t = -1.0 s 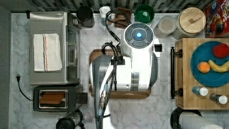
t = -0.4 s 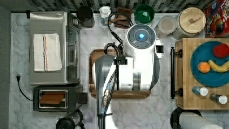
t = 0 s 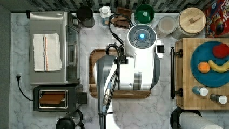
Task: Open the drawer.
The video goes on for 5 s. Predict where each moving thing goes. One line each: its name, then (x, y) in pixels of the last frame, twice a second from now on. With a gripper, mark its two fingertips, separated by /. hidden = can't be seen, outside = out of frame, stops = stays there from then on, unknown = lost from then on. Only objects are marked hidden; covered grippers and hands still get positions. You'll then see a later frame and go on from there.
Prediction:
wooden drawer with black handle: (208, 74) (208, 74) (208, 74) (208, 74) (208, 74) (208, 74) (208, 74) (208, 74) (208, 74) (206, 74) (202, 74)
gripper: (141, 65)/(127, 53) (149, 59)/(133, 51) (160, 60)/(142, 56) (172, 60)/(154, 58) (180, 59)/(162, 59) (183, 61)/(166, 60) (177, 66)/(162, 64) (179, 67)/(163, 65) (178, 68)/(162, 68) (176, 72)/(161, 71) (173, 71)/(158, 70)

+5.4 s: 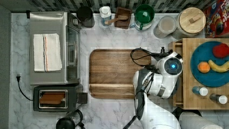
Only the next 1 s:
wooden drawer with black handle: (199, 74) (183, 74) (174, 74)
gripper: (167, 69)/(152, 67) (152, 68)/(138, 65) (140, 68)/(126, 66)

